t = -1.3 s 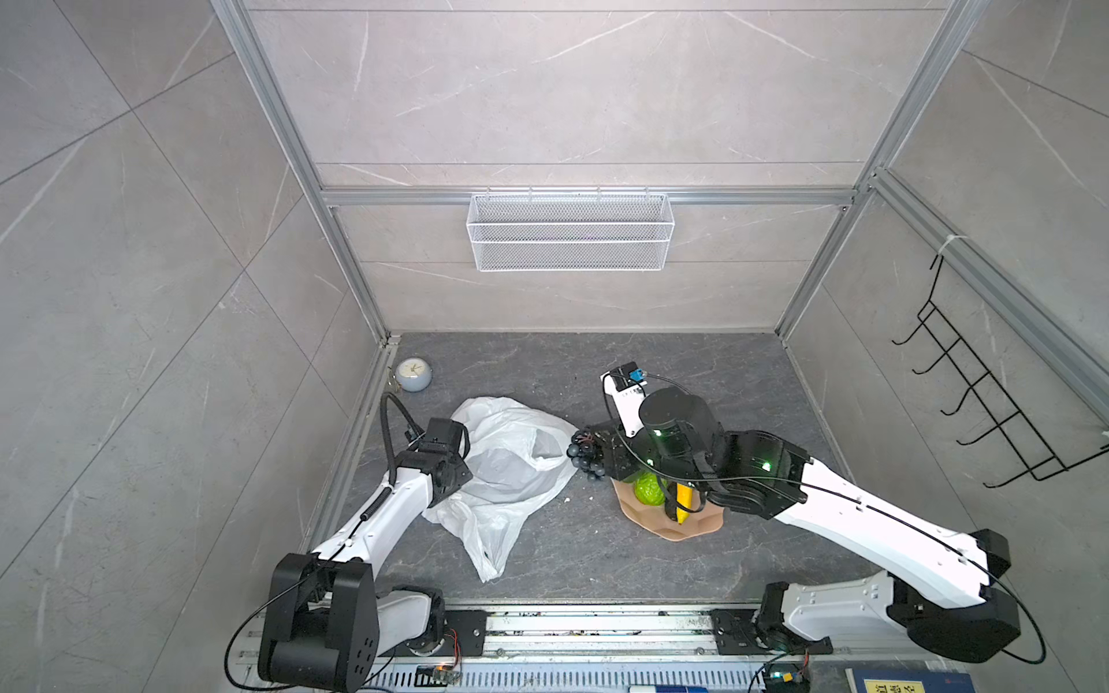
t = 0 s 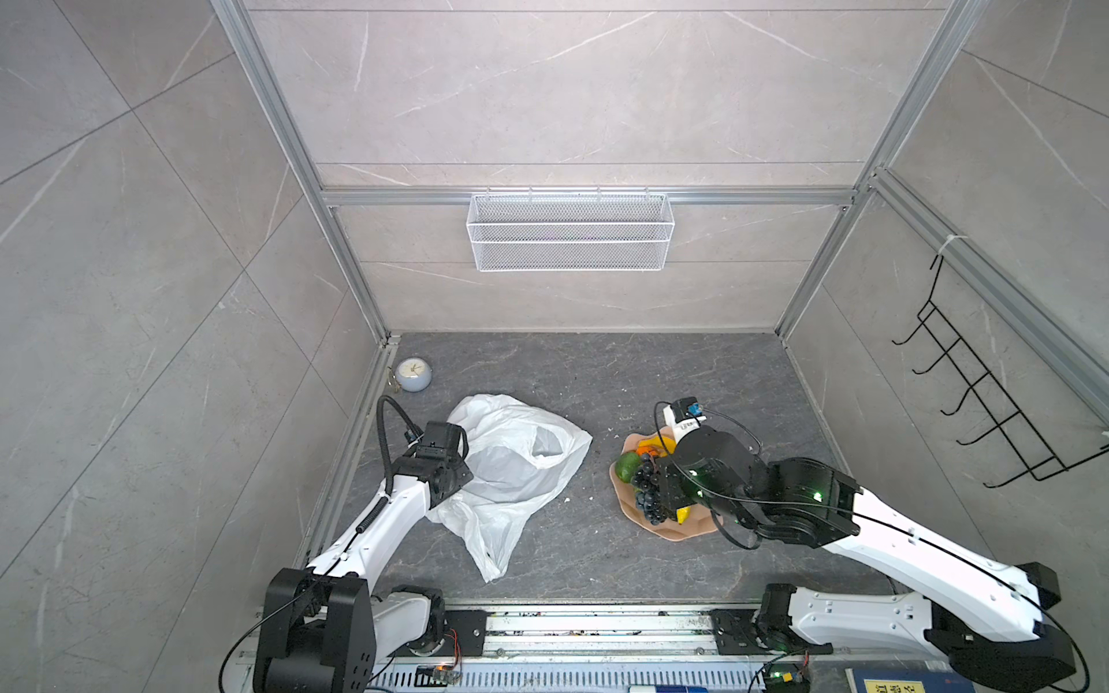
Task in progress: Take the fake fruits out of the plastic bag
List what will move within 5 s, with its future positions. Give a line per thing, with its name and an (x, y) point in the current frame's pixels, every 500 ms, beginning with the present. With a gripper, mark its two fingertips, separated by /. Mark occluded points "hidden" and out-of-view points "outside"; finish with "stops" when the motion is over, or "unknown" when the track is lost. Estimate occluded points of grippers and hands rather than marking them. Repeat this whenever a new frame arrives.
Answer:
white plastic bag: (508, 471) (508, 471) (508, 471) (509, 471) (514, 469) (532, 447) (562, 404) (581, 376) stops
dark grape bunch: (652, 494) (642, 491) (666, 511) (673, 515) (677, 516) stops
left gripper: (463, 478)/(468, 473) (463, 478)/(469, 473) (466, 478)/(471, 473) (467, 478)/(472, 473) (469, 476)/(474, 471) (484, 454)/(488, 448) (517, 402)/(518, 395) (546, 359)/(546, 346) (566, 384)/(566, 360) (594, 466)/(597, 444) (618, 493)/(621, 478)
right gripper: (655, 495)/(657, 482) (649, 496)/(652, 482) (674, 517)/(679, 503) (684, 516)/(691, 499) (684, 508)/(695, 489) (696, 503)/(705, 481) (715, 502)/(720, 476) stops

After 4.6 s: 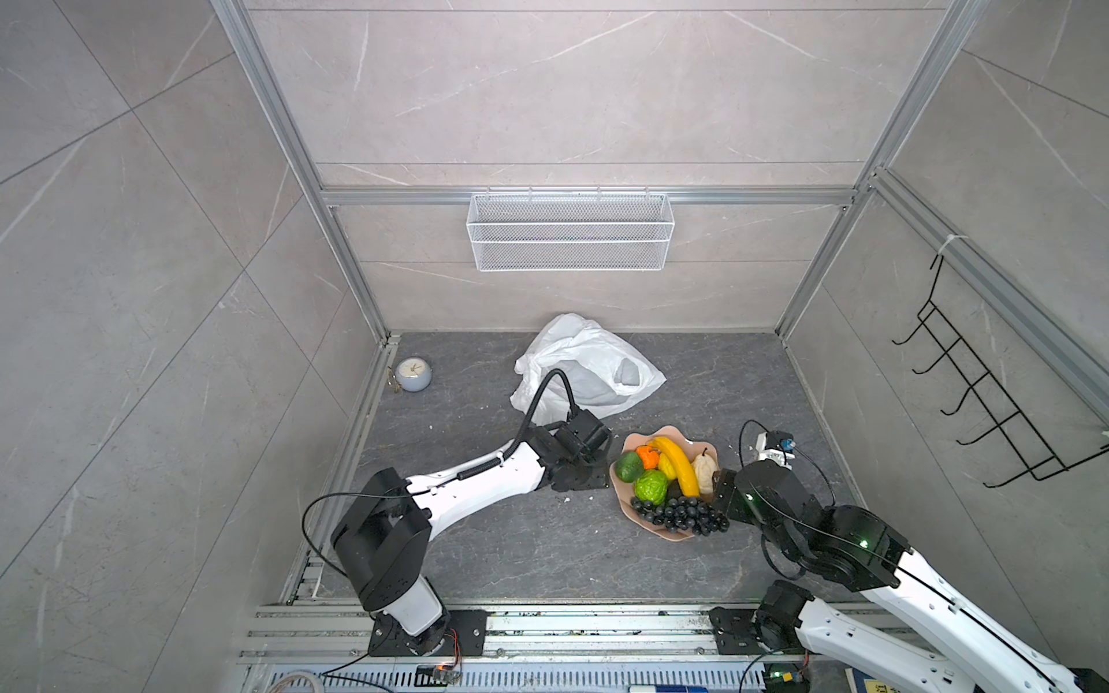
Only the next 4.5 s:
dark grape bunch: (683, 516) (683, 516) (684, 519) (664, 521) (633, 521) (617, 521) stops
peach scalloped bowl: (669, 483) (669, 483) (673, 484) (656, 485) (626, 487) (610, 489) stops
yellow banana: (677, 464) (677, 464) (683, 467) (664, 470) (633, 470) (617, 471) stops
bumpy bright green fruit: (650, 487) (651, 487) (655, 486) (636, 485) (606, 489) (589, 492) stops
dark green avocado: (629, 466) hidden (638, 461) (617, 462) (585, 468) (567, 473) stops
small orange: (646, 457) (648, 456) (653, 455) (636, 455) (605, 458) (587, 461) stops
cream pear: (705, 471) (705, 471) (709, 476) (691, 480) (660, 479) (643, 478) stops
left gripper: (603, 483)/(607, 463) (622, 496)/(625, 482) (630, 497)/(634, 486) (610, 496)/(613, 485) (580, 502)/(583, 492) (558, 513)/(561, 491) (510, 478)/(524, 468) (461, 444)/(486, 448) (433, 444)/(464, 446) (423, 440)/(457, 444)
right gripper: (716, 506)/(719, 478) (717, 506)/(720, 478) (716, 505)/(720, 477) (715, 503)/(718, 476) (711, 502)/(715, 476) (709, 501)/(712, 475) (708, 472)/(718, 451) (706, 444)/(726, 431) stops

